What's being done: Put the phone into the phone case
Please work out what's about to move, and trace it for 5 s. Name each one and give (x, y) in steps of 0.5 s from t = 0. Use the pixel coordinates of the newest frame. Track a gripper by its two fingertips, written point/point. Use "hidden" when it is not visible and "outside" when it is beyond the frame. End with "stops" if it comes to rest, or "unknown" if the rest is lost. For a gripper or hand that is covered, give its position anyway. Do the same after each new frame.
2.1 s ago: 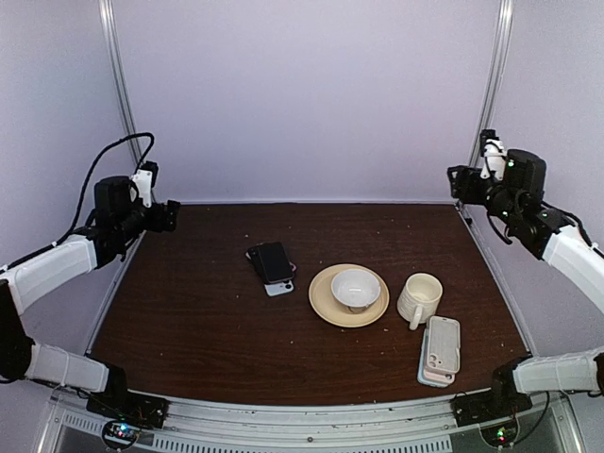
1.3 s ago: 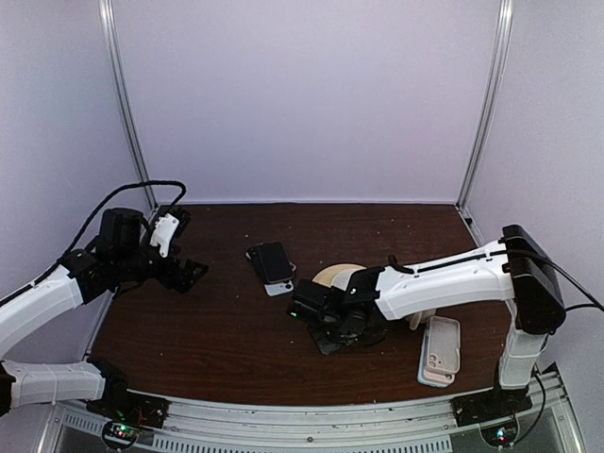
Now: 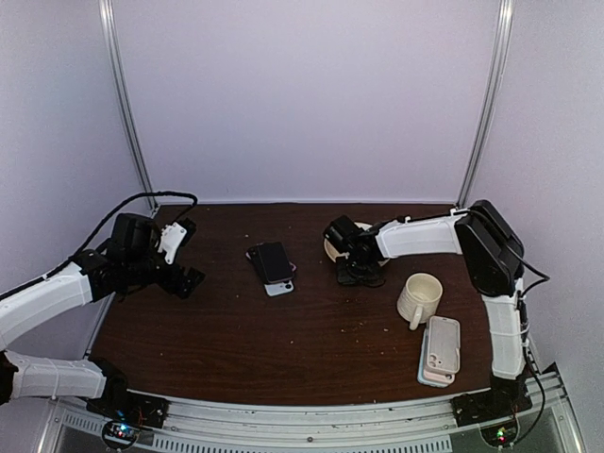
tan plate: (357, 246) (363, 232) stops
white bowl: (362, 241) hidden hidden (368, 227) (368, 227) (368, 227) (368, 227) (368, 227) hidden (368, 227) (368, 227)
white phone case: (443, 344) (443, 344) (443, 344) (443, 344) (443, 344) (447, 342) (454, 340) (462, 264) (320, 288) (311, 348) (311, 348)
right gripper: (341, 280)/(358, 277) (333, 260)/(346, 255) (270, 261)/(263, 240) (320, 280)/(314, 258) (407, 322)/(431, 317) (431, 333)/(454, 332) (438, 335)/(450, 335) (452, 262)/(454, 251) (324, 304)/(327, 292) (316, 366)/(318, 353) (326, 362)/(327, 348)

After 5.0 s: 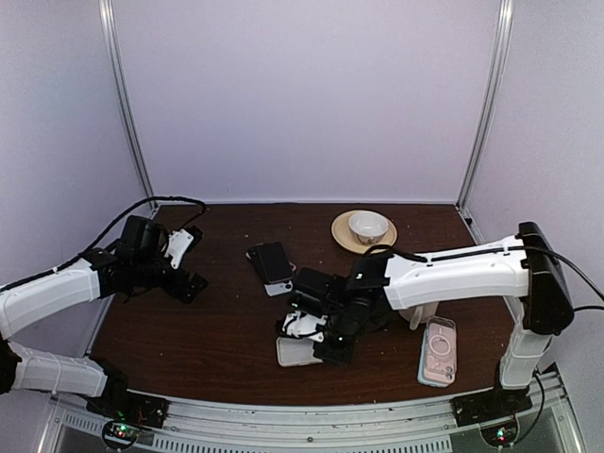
white phone case: (311, 348) (311, 348) (302, 337) (302, 337) (316, 336) (333, 335) (345, 334) stops
left gripper: (208, 282)/(199, 275) (207, 282)/(199, 275) (207, 282)/(199, 275) (207, 282)/(199, 275) (208, 282)/(199, 275) (208, 282)/(200, 275) (209, 282)/(200, 274) (219, 269)/(213, 260) (221, 275)/(217, 264) stops
right gripper: (326, 361)/(327, 347) (335, 376)/(324, 353) (315, 323)/(311, 314) (313, 324)/(310, 312) (316, 318)/(311, 303) (319, 310)/(313, 291) (298, 280)/(290, 257) (265, 261)/(258, 238) (262, 272)/(251, 248) stops

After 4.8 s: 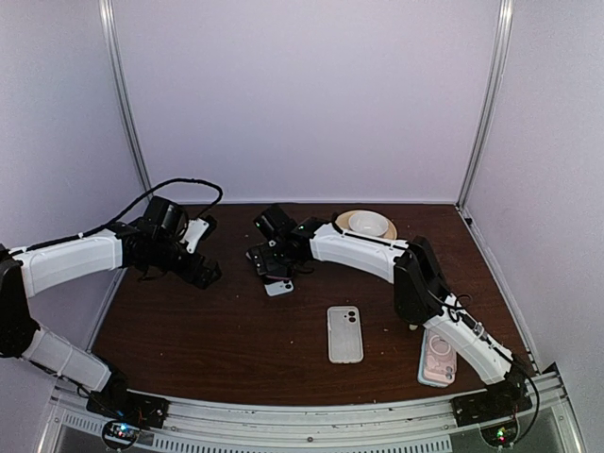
black phone with pale rim: (269, 263) (269, 263) (269, 263) (275, 271) (282, 280) (287, 286) (288, 287) (296, 292) (315, 303) (334, 313) (343, 320)
all-black phone: (277, 260) (277, 260) (278, 260) (275, 275) (272, 289) (270, 300) stops
left gripper: (221, 275)/(217, 264) (221, 275)/(217, 264) (221, 275)/(217, 264) (221, 275)/(217, 264) (222, 275)/(217, 264) (222, 275)/(217, 264) (222, 276)/(217, 265) (225, 279)/(220, 269) (242, 297)/(237, 287) (260, 314)/(255, 305) (273, 333)/(266, 324)
right gripper: (263, 276)/(252, 252) (263, 276)/(252, 252) (265, 278)/(256, 253) (266, 275)/(258, 250) (266, 272)/(260, 247) (267, 272)/(262, 248) (274, 286)/(267, 264) (280, 289)/(275, 268) (299, 302)/(300, 287) (318, 314)/(325, 306) (327, 323)/(338, 318)

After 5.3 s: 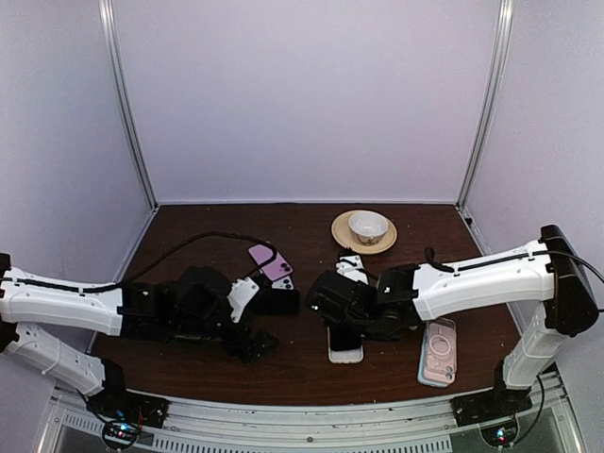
black phone with pale rim: (343, 321) (342, 319) (344, 330) (344, 331) (346, 334) stops
left gripper: (278, 344)/(268, 334) (289, 359)/(285, 357) (303, 350)/(299, 348) (300, 352)/(296, 350) (301, 350)/(297, 348) (301, 350)/(297, 348) (303, 350)/(299, 348) (314, 351)/(310, 348) (315, 355)/(311, 352) (320, 346)/(316, 342) (330, 326)/(327, 318)
right gripper: (327, 326)/(338, 321) (327, 323)/(337, 318) (327, 331)/(337, 326) (327, 332)/(337, 327) (334, 344)/(340, 337) (335, 339)/(341, 332) (337, 340)/(342, 333) (358, 348)/(355, 338) (357, 355)/(353, 344) (357, 347)/(353, 337) (358, 325)/(354, 315)

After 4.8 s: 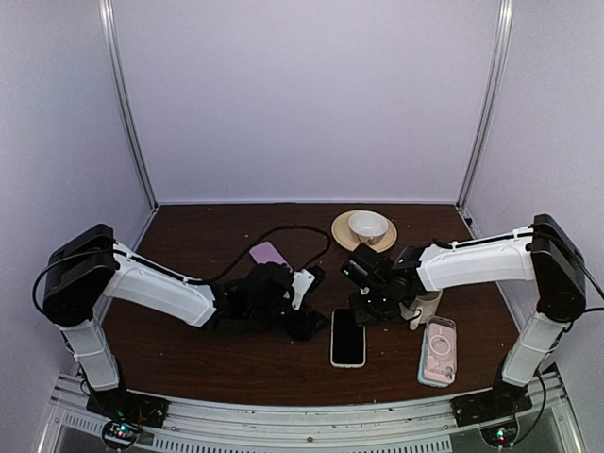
left gripper: (329, 323)/(325, 316) (332, 331)/(330, 323) (313, 309)/(312, 298) (301, 296)/(300, 284) (299, 302)/(299, 291) (299, 304)/(298, 293) (299, 304)/(298, 293) (304, 296)/(303, 289) (309, 308)/(305, 300) stops
right gripper: (359, 324)/(355, 314) (356, 327)/(352, 317) (336, 338)/(332, 323) (320, 351)/(316, 334) (321, 360)/(319, 344) (327, 360)/(324, 344) (331, 360)/(329, 346) (331, 356)/(330, 342) (335, 361)/(333, 347) (331, 364)/(327, 346) (327, 360)/(323, 339)

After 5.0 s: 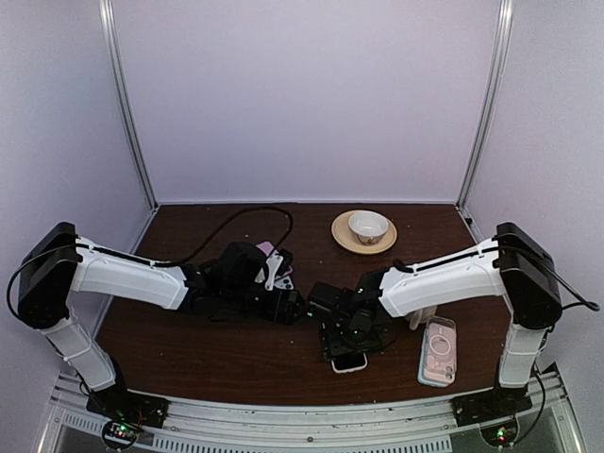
white phone case: (344, 342) (341, 328) (332, 308) (329, 304) (329, 306) (321, 330) (324, 340) (325, 338) (325, 328) stops
black phone with pale rim: (344, 341) (341, 328) (332, 308) (329, 304) (329, 307) (321, 330) (324, 341) (325, 339) (325, 330) stops
left gripper: (311, 310)/(306, 303) (314, 308)/(309, 301) (319, 298)/(316, 291) (318, 287)/(316, 278) (318, 290)/(316, 282) (313, 313)/(310, 307) (312, 325)/(309, 312) (312, 328)/(309, 312) (316, 331)/(312, 320) (317, 334)/(312, 325) (315, 337)/(311, 329)
right gripper: (327, 360)/(323, 339) (328, 348)/(327, 332) (323, 329)/(328, 319) (318, 326)/(324, 315) (324, 325)/(333, 310) (343, 331)/(367, 297) (328, 332)/(346, 304) (329, 326)/(348, 307) (333, 322)/(350, 293) (347, 316)/(353, 287) (341, 304)/(347, 294)

